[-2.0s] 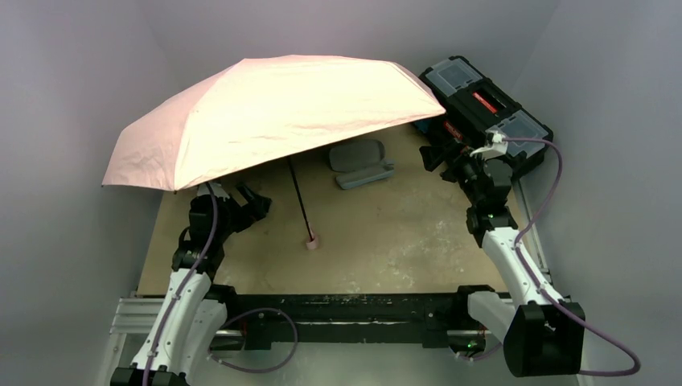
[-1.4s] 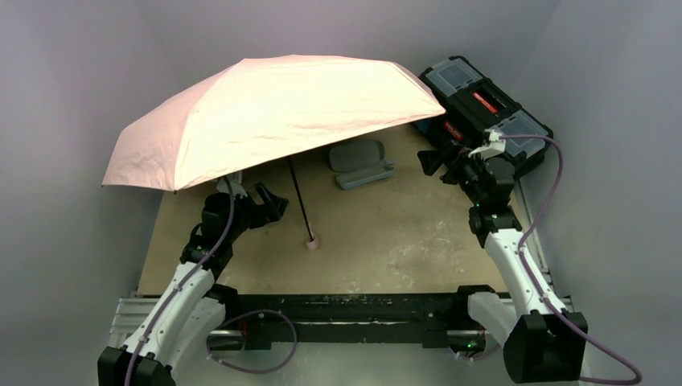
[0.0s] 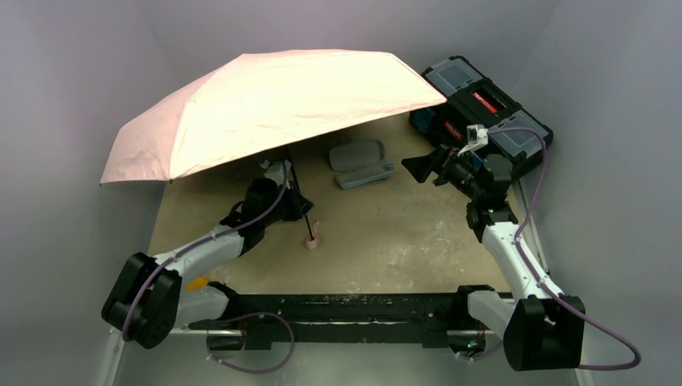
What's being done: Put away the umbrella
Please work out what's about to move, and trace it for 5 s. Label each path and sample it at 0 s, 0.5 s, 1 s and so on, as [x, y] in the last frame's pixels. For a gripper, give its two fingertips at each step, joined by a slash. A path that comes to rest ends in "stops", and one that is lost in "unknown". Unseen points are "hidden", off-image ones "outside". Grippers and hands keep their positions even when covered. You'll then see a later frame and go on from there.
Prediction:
pink umbrella with black lining: [273, 122] [259, 100] [261, 90] [266, 91] [260, 89] [254, 85] [255, 81] [256, 80] [261, 86] [276, 95] [330, 92]
robot's left gripper: [311, 204]/[312, 204] [305, 200]/[306, 200] [309, 218]/[310, 219] [309, 229]/[309, 230] [300, 224]/[302, 225] [293, 221]/[295, 222] [296, 220]/[298, 221] [299, 224]/[301, 224] [293, 225]/[295, 226] [289, 229]/[291, 230] [291, 199]/[293, 199]
robot's right gripper: [404, 160]/[422, 158] [398, 150]/[413, 144] [401, 145]/[412, 129] [381, 142]/[388, 123] [321, 105]/[338, 103] [281, 92]/[303, 95] [268, 61]/[290, 64] [265, 51]/[283, 54] [265, 61]/[270, 62] [271, 69]/[295, 76] [293, 83]/[310, 89]

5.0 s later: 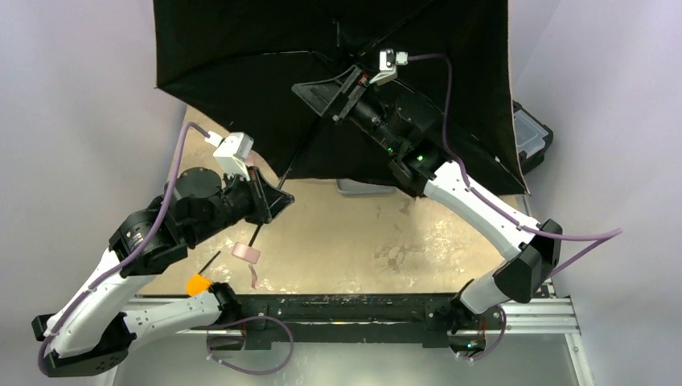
pink umbrella with black lining: [335, 92] [337, 90] [339, 85] [341, 83] [329, 81] [317, 78] [305, 78] [295, 80] [286, 81] [286, 79] [274, 76]
robot's left gripper: [292, 196]/[294, 196] [300, 193]/[302, 193] [304, 195]/[305, 195] [305, 196]/[306, 196] [301, 195]/[303, 195] [270, 205]/[287, 209] [253, 241]/[273, 248] [269, 249]/[284, 261] [283, 254]/[291, 268] [289, 258]/[292, 262] [281, 254]/[285, 258]
robot's right gripper: [296, 84]/[311, 90] [331, 85]/[338, 95] [338, 78]/[339, 93] [328, 73]/[326, 84] [329, 61]/[326, 64] [324, 56]/[323, 58] [300, 39]/[299, 41] [288, 48]/[288, 51] [287, 45]/[287, 49] [286, 46]/[286, 49] [283, 66]/[284, 68]

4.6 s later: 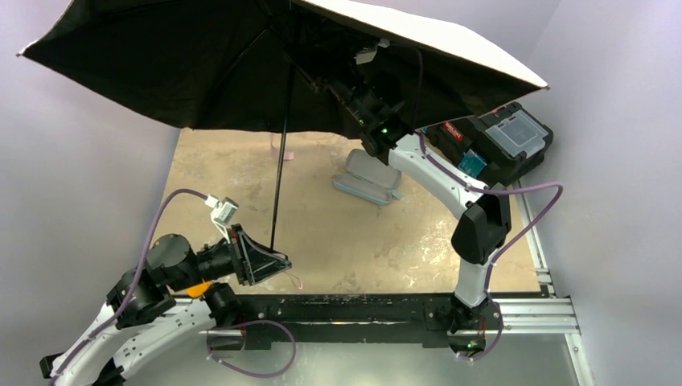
pink umbrella with black lining: [283, 79] [271, 75] [258, 96] [272, 139] [296, 138] [300, 145] [296, 151] [296, 164] [296, 177] [273, 180] [249, 183]
robot's left gripper: [288, 256]/[291, 260] [279, 254]/[284, 257] [274, 201]/[282, 203] [269, 191]/[277, 193] [268, 193]/[276, 195] [273, 181]/[277, 181] [264, 194]/[269, 194] [256, 200]/[262, 198] [242, 194]/[250, 191] [234, 202]/[240, 197] [227, 198]/[231, 191]
robot's right gripper: [284, 49]/[284, 52] [284, 67]/[285, 69] [239, 157]/[240, 157] [249, 164]/[248, 164] [254, 170]/[254, 170] [256, 180]/[255, 180] [247, 196]/[248, 194] [279, 256]/[294, 251] [314, 275]/[332, 265] [299, 255]/[311, 240] [302, 249]/[327, 245]

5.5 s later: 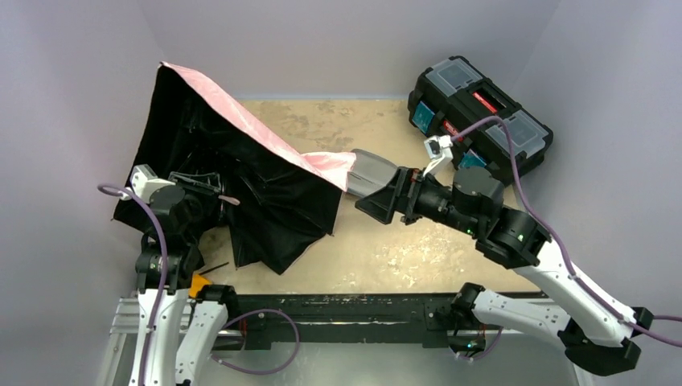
pink umbrella with black lining: [237, 171] [241, 194] [245, 209] [249, 215] [259, 220] [279, 224] [303, 223] [311, 217] [322, 201] [327, 207] [322, 218]
grey zip case: [369, 177] [369, 177] [369, 177] [359, 173] [369, 155] [390, 138] stops
robot's left gripper: [211, 182]/[215, 174] [208, 201]/[213, 194] [213, 222]/[219, 216] [214, 224]/[220, 218] [222, 226]/[229, 221] [241, 222]/[247, 219] [266, 211]/[271, 210] [275, 201]/[279, 200] [290, 187]/[294, 186] [283, 235]/[302, 227] [249, 233]/[278, 222]
robot's right gripper: [355, 200]/[378, 197] [370, 196]/[396, 207] [369, 190]/[392, 204] [378, 196]/[380, 198] [396, 156]/[397, 156] [390, 152]/[408, 173] [328, 158]/[340, 165] [297, 174]/[299, 175] [293, 151]/[294, 151] [321, 168]/[340, 172] [363, 150]/[393, 154]

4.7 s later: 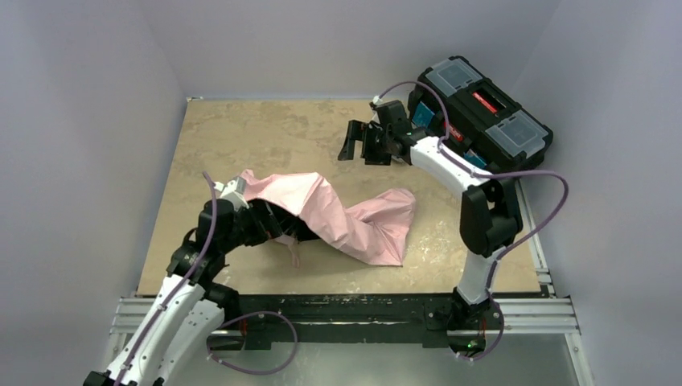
pink umbrella with black lining: [325, 218] [320, 219] [323, 222] [320, 224] [322, 229] [318, 228] [314, 226] [312, 224] [316, 221] [320, 219] [322, 219]
robot's left gripper: [271, 229]/[294, 221] [226, 222]/[258, 210] [261, 204]/[292, 201] [279, 235]/[307, 229] [243, 200]/[277, 191] [216, 214]/[247, 201] [235, 215]/[248, 208] [260, 219]/[261, 218] [293, 221]/[294, 221] [304, 226]/[313, 225] [261, 205]/[288, 199]
robot's right gripper: [339, 158]/[365, 162] [370, 164]/[400, 164] [365, 185]/[393, 184] [365, 219]/[384, 221] [382, 203]/[412, 207] [377, 234]/[405, 239] [370, 240]/[389, 243] [363, 248]/[369, 249] [344, 241]/[347, 242] [327, 230]/[342, 234] [351, 226]/[379, 231]

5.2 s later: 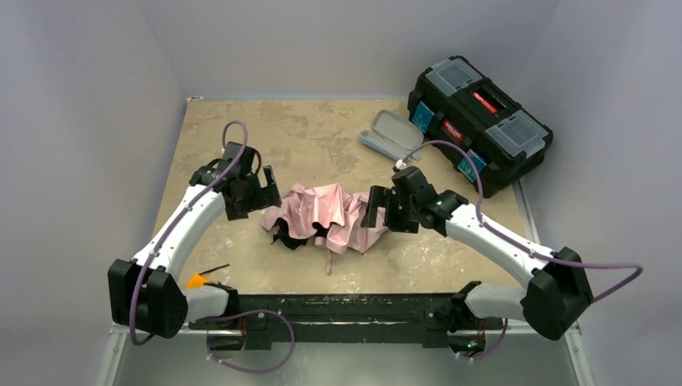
pink umbrella with black lining: [323, 219] [331, 219] [323, 210] [313, 200] [307, 211] [304, 219] stops
robot's left gripper: [249, 216]/[280, 205] [265, 232]/[291, 220] [294, 224]/[295, 224] [297, 196]/[299, 196] [303, 188]/[309, 188] [293, 209]/[321, 210] [277, 179]/[299, 174] [286, 181]/[300, 173] [294, 180]/[301, 175] [295, 177]/[297, 176] [287, 213]/[288, 212]
robot's right gripper: [362, 224]/[391, 228] [349, 196]/[379, 199] [343, 215]/[356, 216] [319, 203]/[320, 203] [303, 197]/[323, 206] [363, 191]/[388, 201] [355, 191]/[380, 198] stops

